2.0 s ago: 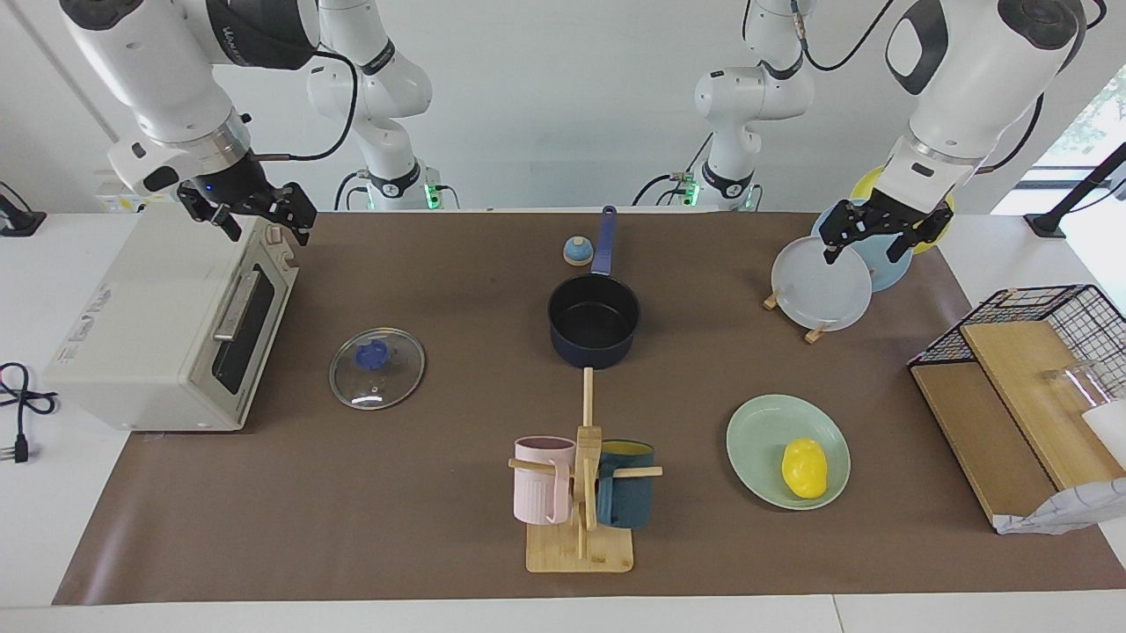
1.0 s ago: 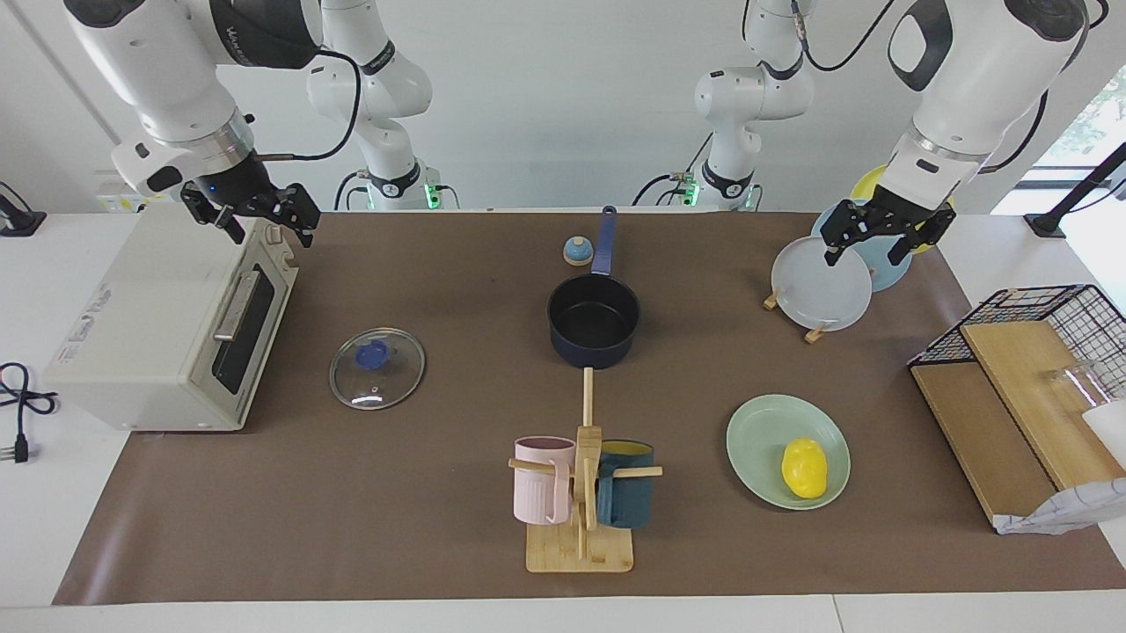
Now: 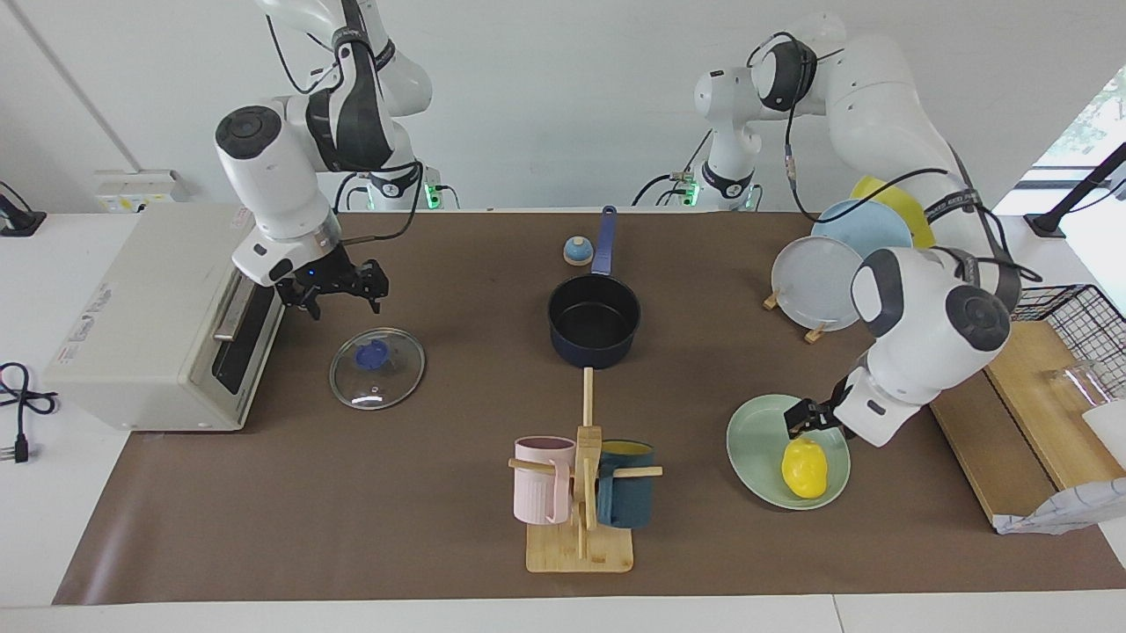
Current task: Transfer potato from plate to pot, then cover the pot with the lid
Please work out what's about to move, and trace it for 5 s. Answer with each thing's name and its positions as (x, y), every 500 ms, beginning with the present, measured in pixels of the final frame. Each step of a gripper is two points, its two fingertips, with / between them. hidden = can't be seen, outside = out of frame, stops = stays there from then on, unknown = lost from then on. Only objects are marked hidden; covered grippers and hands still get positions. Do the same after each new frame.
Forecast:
yellow potato: (804, 468) (804, 468) (801, 473) (802, 475) (803, 466) (815, 431) (745, 337) (624, 312) (601, 308) (596, 313) (595, 317)
glass lid with blue knob: (377, 368) (377, 368) (377, 368) (377, 368) (376, 366) (374, 362) (364, 338) (397, 324) (403, 324) stops
robot's left gripper: (793, 436)/(845, 435) (790, 458)/(841, 457) (773, 471)/(824, 472) (777, 471)/(829, 471) (779, 469)/(816, 470) (787, 451)/(820, 452) (725, 332)/(760, 332) (599, 314)/(629, 314) (583, 312)/(611, 312) (576, 315)/(604, 315) (577, 323)/(604, 323)
robot's right gripper: (321, 318)/(376, 312) (338, 352)/(389, 344) (344, 362)/(394, 355) (346, 360)/(394, 356) (350, 361)/(393, 357) (356, 359)/(389, 356) (341, 331)/(377, 324) (376, 319)/(413, 309) (382, 318)/(419, 307) stops

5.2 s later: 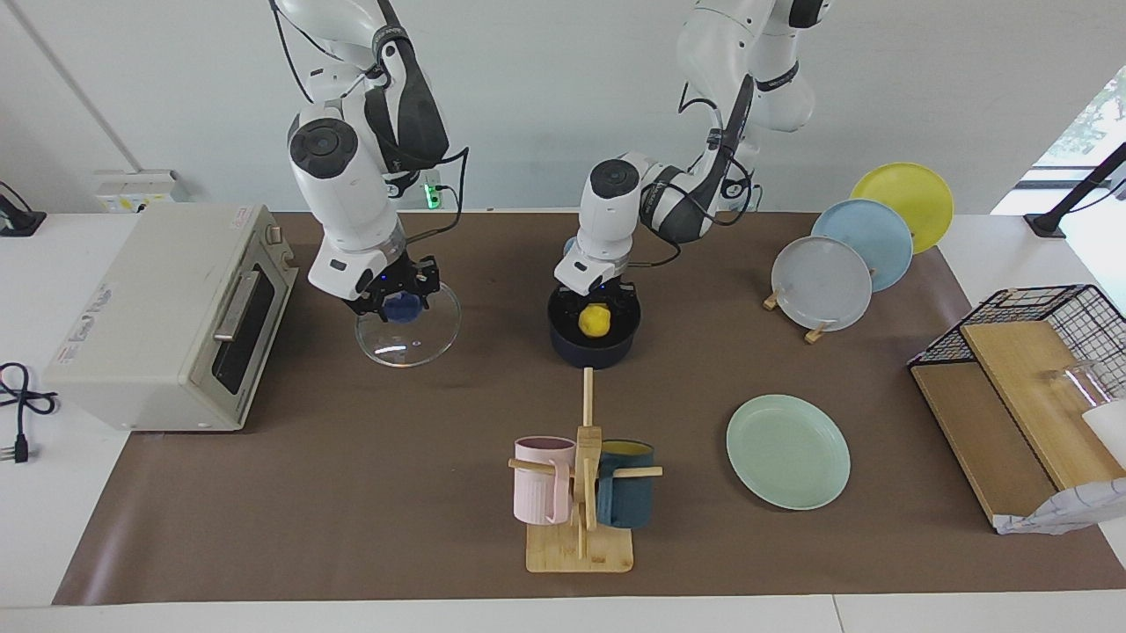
glass lid with blue knob: (408, 324) (428, 318) (457, 311) (561, 278) (606, 296) (597, 308) stops
robot's left gripper: (577, 324)/(604, 323) (574, 323)/(619, 322) (620, 312)/(671, 311) (778, 279)/(839, 282) (844, 263)/(904, 268) (850, 235)/(913, 241) (852, 215)/(916, 219) stops
robot's right gripper: (386, 318)/(423, 307) (387, 318)/(424, 306) (419, 309)/(456, 298) (545, 265)/(582, 258) (591, 287)/(625, 281) (580, 298)/(614, 294) stops

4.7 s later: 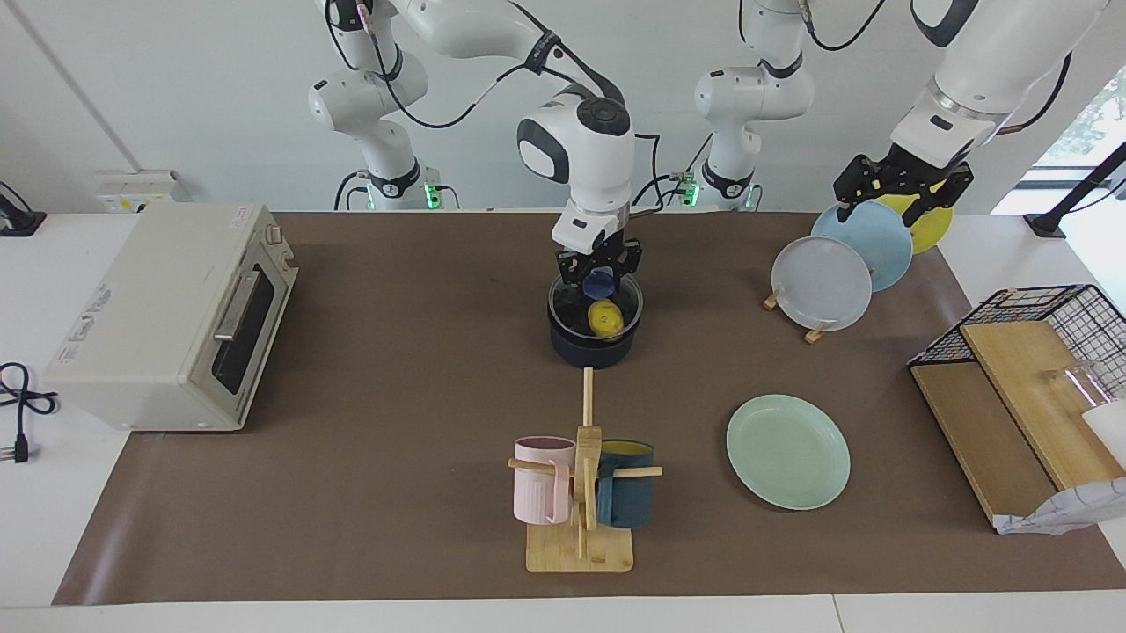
robot's left gripper: (845, 218)/(906, 221) (849, 220)/(908, 220) (850, 220)/(910, 220) (850, 219)/(910, 219) (858, 200)/(919, 198) (850, 212)/(908, 210) stops
robot's right gripper: (581, 295)/(613, 289) (581, 296)/(613, 290) (581, 300)/(613, 294) (580, 304)/(612, 298) (562, 308)/(610, 300) (540, 295)/(594, 290) (463, 283)/(521, 281) (344, 236)/(407, 236) (285, 240)/(349, 240) (272, 241)/(336, 242) (265, 241)/(329, 244)

